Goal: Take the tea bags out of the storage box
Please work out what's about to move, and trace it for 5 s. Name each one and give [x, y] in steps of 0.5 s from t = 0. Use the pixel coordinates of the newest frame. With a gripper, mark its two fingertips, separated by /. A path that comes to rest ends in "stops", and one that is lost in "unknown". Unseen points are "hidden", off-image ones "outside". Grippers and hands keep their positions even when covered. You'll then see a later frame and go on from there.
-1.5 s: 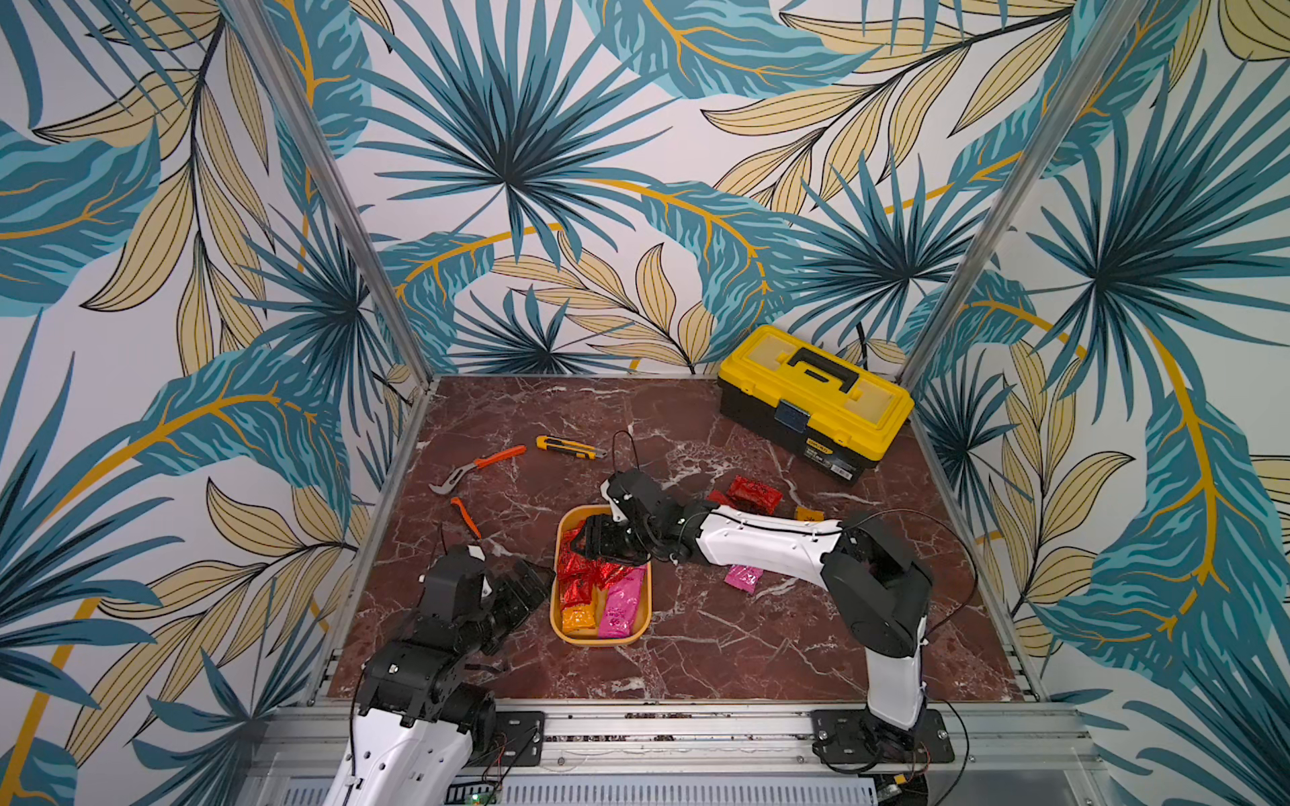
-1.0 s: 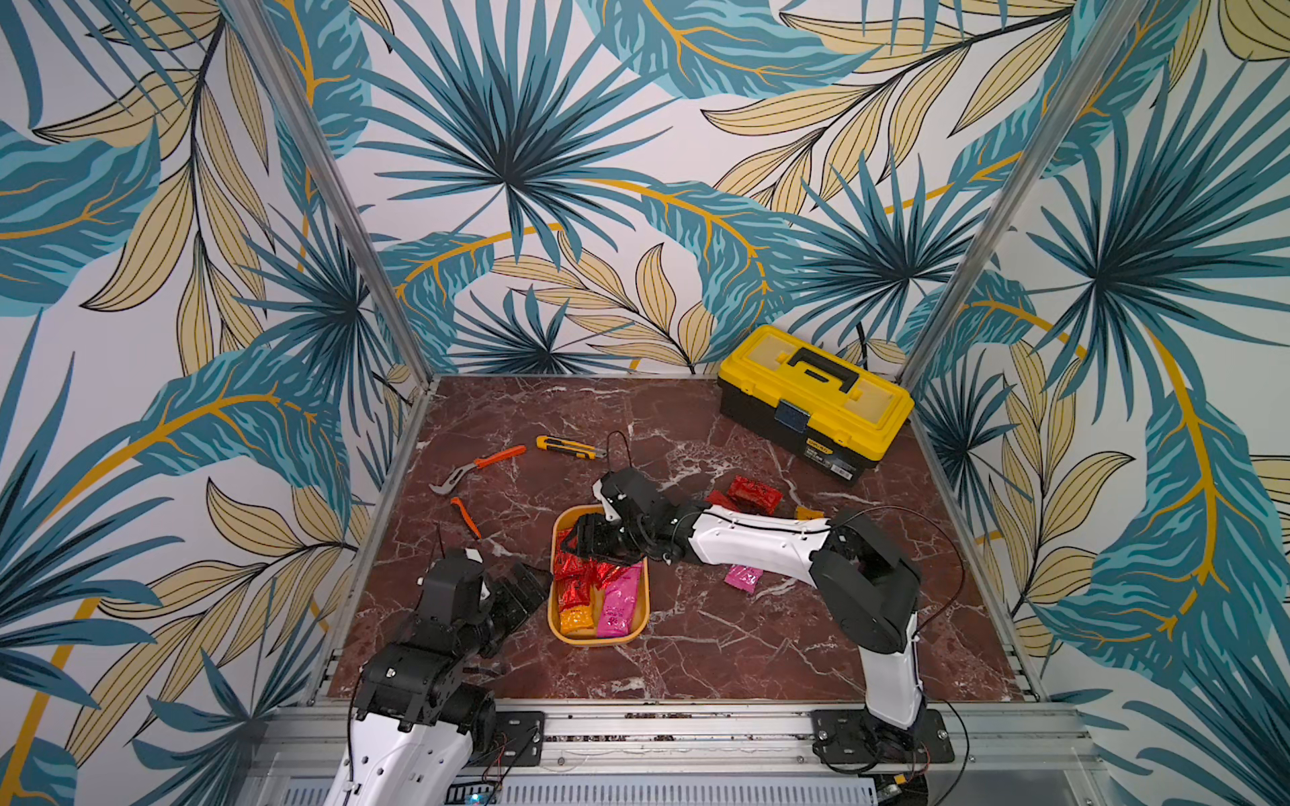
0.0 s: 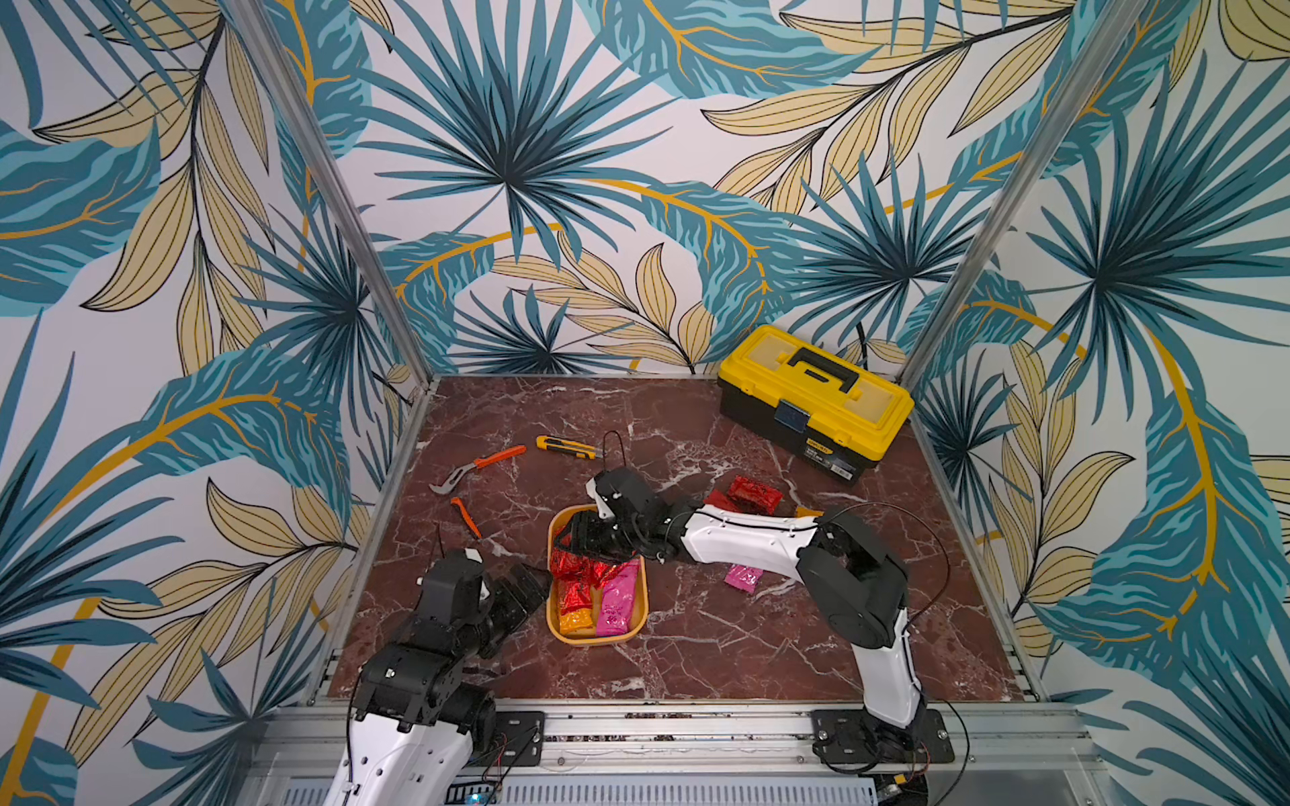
small red tea bag: [570, 540] [572, 538] [574, 536] [598, 499] [681, 461] [681, 478] [678, 486] [678, 489] [679, 488] hidden hidden
left gripper: [544, 566]/[552, 584] [543, 566]/[550, 584] [542, 566]/[549, 584] [545, 537]/[555, 558] [609, 470]/[621, 492] [644, 483]/[656, 505] [621, 498]/[635, 521] [605, 508]/[619, 531] [586, 521]/[598, 545] [559, 540]/[569, 564] [546, 547]/[556, 571]
right gripper: [562, 536]/[566, 552] [565, 537]/[568, 550] [568, 538]/[570, 549] [593, 502]/[597, 510] [683, 450]/[685, 458] [681, 464]/[685, 472] [676, 469]/[685, 479] [686, 459]/[697, 472] [680, 463]/[688, 480] [638, 508]/[644, 528] [602, 556]/[609, 576]

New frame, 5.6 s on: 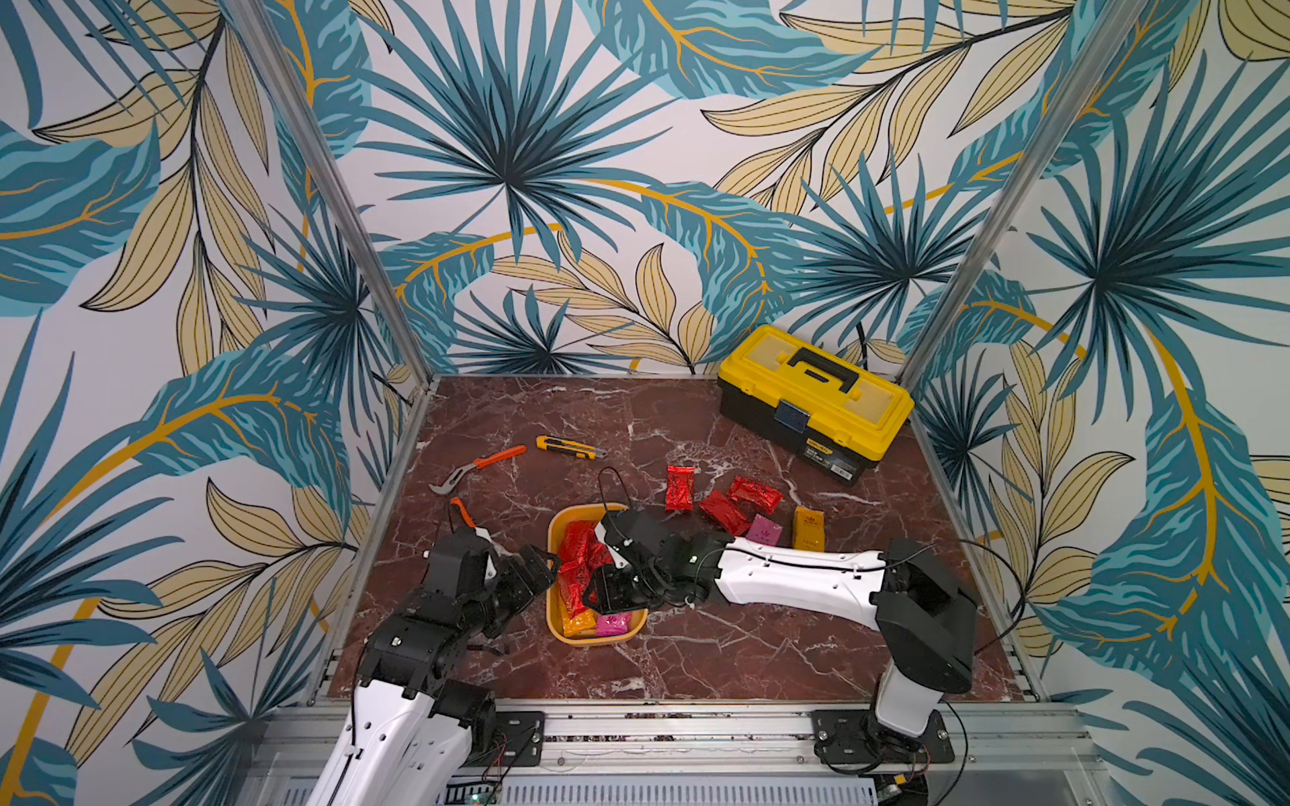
red tea bag: [574, 588] [572, 587] [569, 585] [569, 583] [574, 576] [621, 528] [693, 521] [699, 546] stops
left gripper: [546, 548]/[556, 572] [546, 548]/[556, 572] [546, 549]/[555, 573] [546, 550]/[554, 574] [545, 548]/[554, 573] [554, 527]/[566, 550] [611, 528]/[623, 550] [618, 533]/[629, 557] [610, 534]/[622, 558] [596, 521]/[608, 545] [562, 523]/[574, 547]
right gripper: [584, 588]/[593, 609] [580, 591]/[588, 610] [577, 594]/[585, 609] [578, 595]/[583, 605] [583, 590]/[588, 600] [630, 548]/[634, 558] [697, 541]/[701, 551] [705, 557]/[711, 568] [707, 542]/[714, 559] [683, 496]/[691, 519] [631, 484]/[638, 507]

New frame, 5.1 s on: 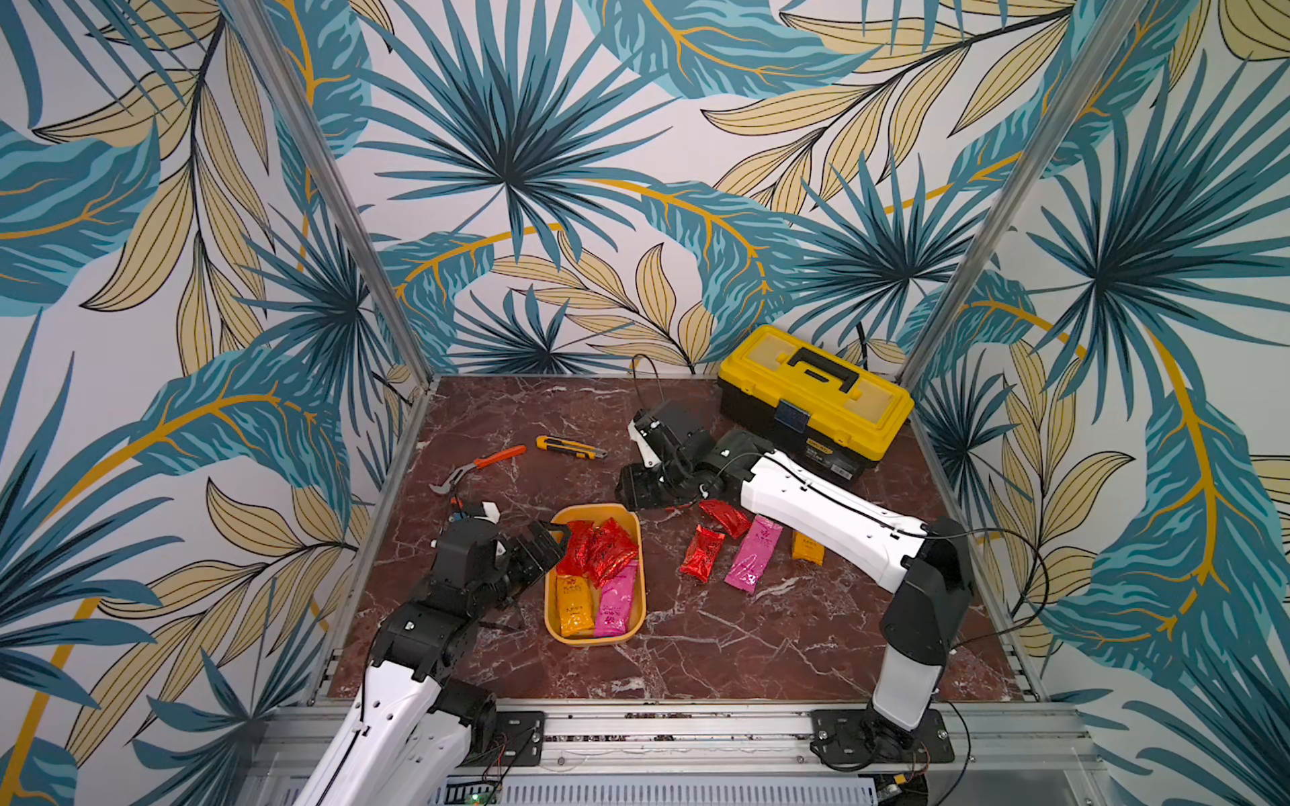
red tea bag: [577, 546] [577, 546] [574, 548] [574, 548] [574, 548] [574, 548] [574, 548] [572, 550] [572, 552] [583, 552] [649, 520]
left gripper: [554, 524]/[566, 548] [552, 524]/[564, 548] [552, 540]/[564, 562] [552, 542]/[564, 564] [552, 544]/[564, 565] [552, 546]/[564, 566] [552, 548]/[564, 569] [552, 550]/[564, 571] [550, 550]/[563, 570] [550, 538]/[564, 558] [577, 488]/[591, 510]
right gripper: [619, 484]/[627, 506] [584, 524]/[595, 544] [580, 516]/[593, 534] [580, 523]/[593, 538] [580, 529]/[594, 542] [580, 536]/[595, 546] [578, 536]/[590, 546] [576, 536]/[586, 544] [576, 535]/[584, 541] [583, 528]/[591, 534] [655, 492]/[661, 500]

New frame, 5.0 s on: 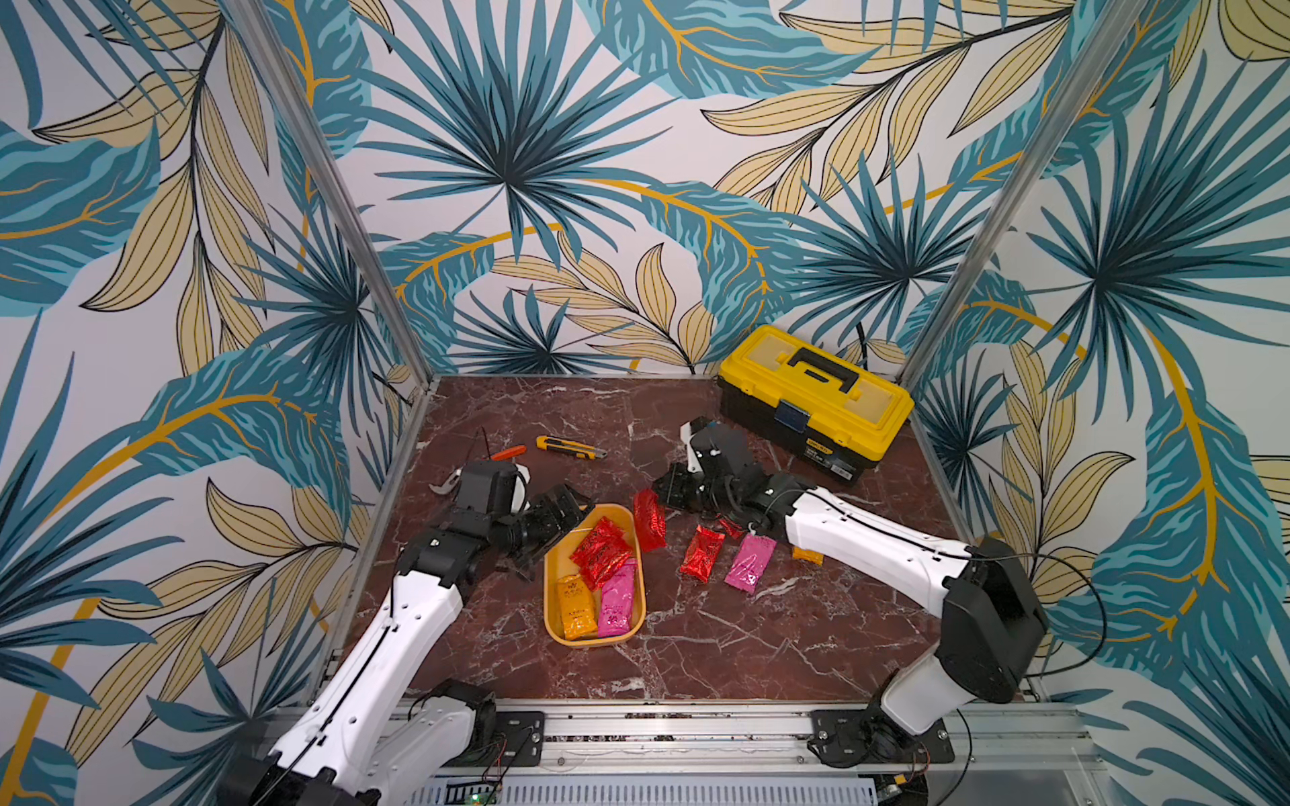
red tea bag: [649, 520] [695, 532] [684, 534] stops
left gripper: [577, 488]/[591, 510] [651, 502]/[663, 524] [617, 510]/[631, 532] [588, 518]/[601, 543] [573, 526]/[586, 552] [560, 530]/[572, 554] [550, 540]/[564, 561] stops
right gripper: [655, 492]/[661, 500] [697, 504]/[703, 512] [687, 505]/[695, 515] [677, 499]/[688, 517] [654, 484]/[664, 506] [623, 503]/[634, 522] [600, 524]/[614, 540] [595, 526]/[609, 542] [593, 536]/[607, 552] [588, 544]/[603, 560] [593, 550]/[607, 566]

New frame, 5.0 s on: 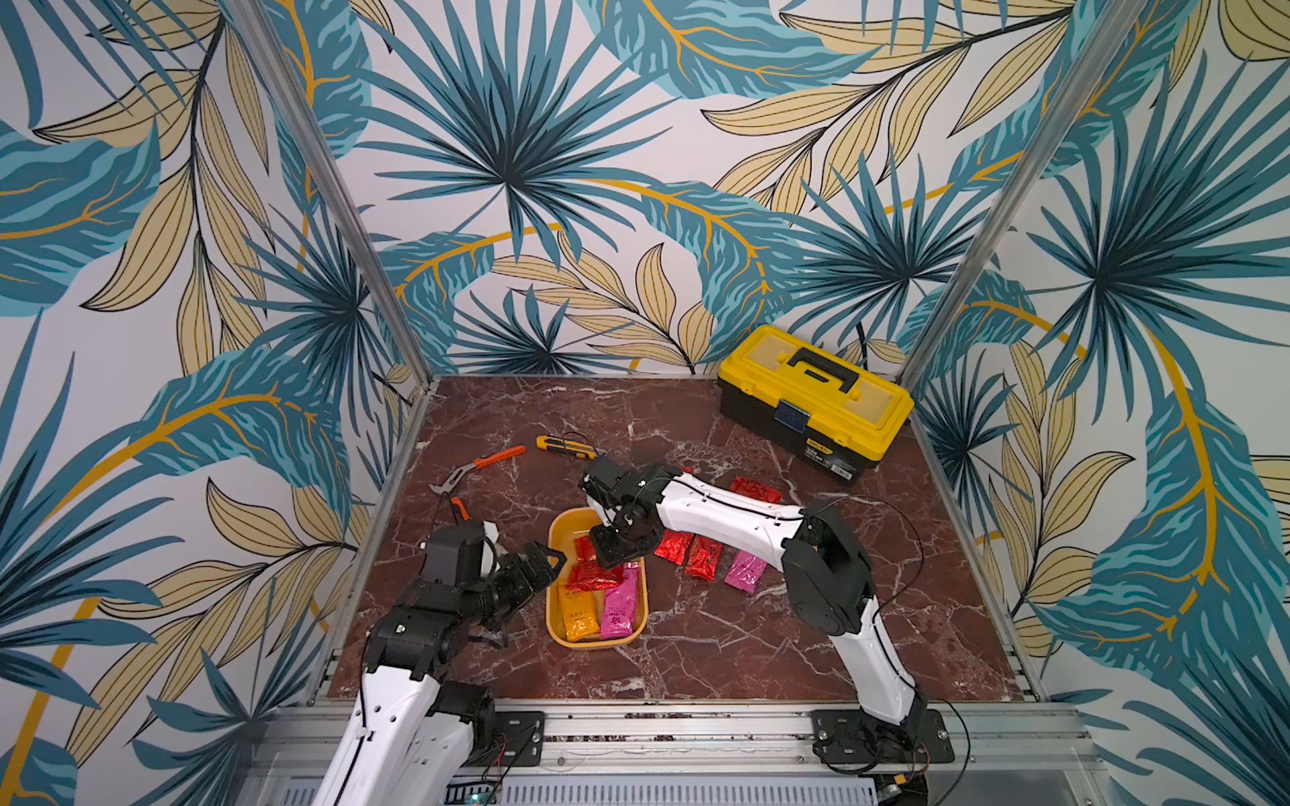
red tea bag: [595, 576] [591, 574] [591, 572] [593, 573] [595, 575] [597, 578] [602, 574] [627, 554] [707, 498] stops
left gripper: [550, 542]/[564, 562] [550, 544]/[564, 564] [547, 551]/[558, 571] [540, 554]/[550, 574] [540, 554]/[550, 574] [540, 554]/[550, 574] [542, 547]/[552, 567] [548, 520]/[562, 542] [633, 512]/[645, 534] [619, 518]/[631, 544] [599, 532]/[611, 566]
right gripper: [593, 550]/[607, 566] [580, 560]/[595, 576] [575, 562]/[591, 580] [569, 564]/[587, 580] [574, 572]/[591, 586] [579, 578]/[593, 590] [586, 575]/[599, 585] [615, 558]/[629, 568] [695, 506]/[706, 512] [699, 486]/[709, 488] [695, 478]/[713, 480]

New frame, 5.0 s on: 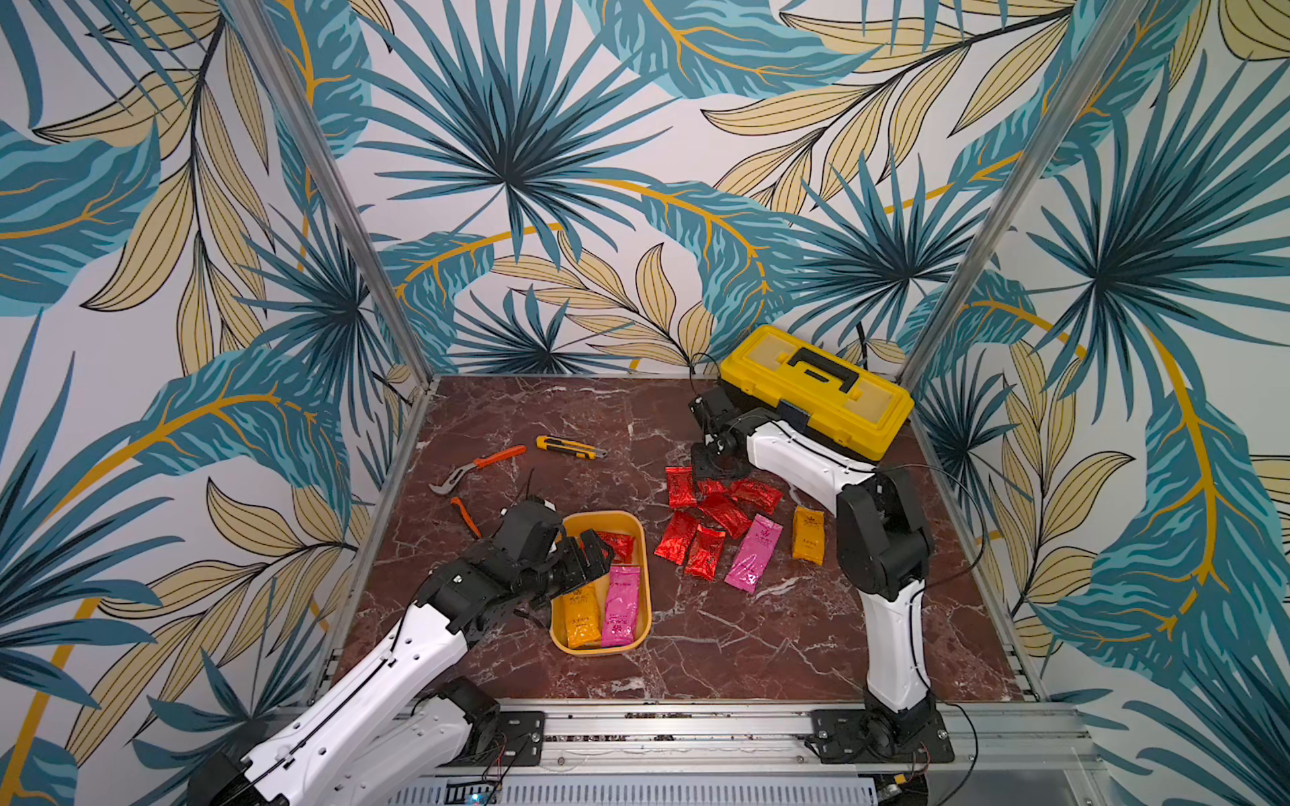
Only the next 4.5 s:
left gripper: [599, 532]/[611, 566] [596, 543]/[604, 581] [612, 566]/[613, 602] [630, 580]/[624, 614] [646, 578]/[637, 611] stops
right gripper: [695, 478]/[713, 480] [697, 475]/[717, 481] [708, 480]/[723, 495] [717, 514]/[729, 534] stops

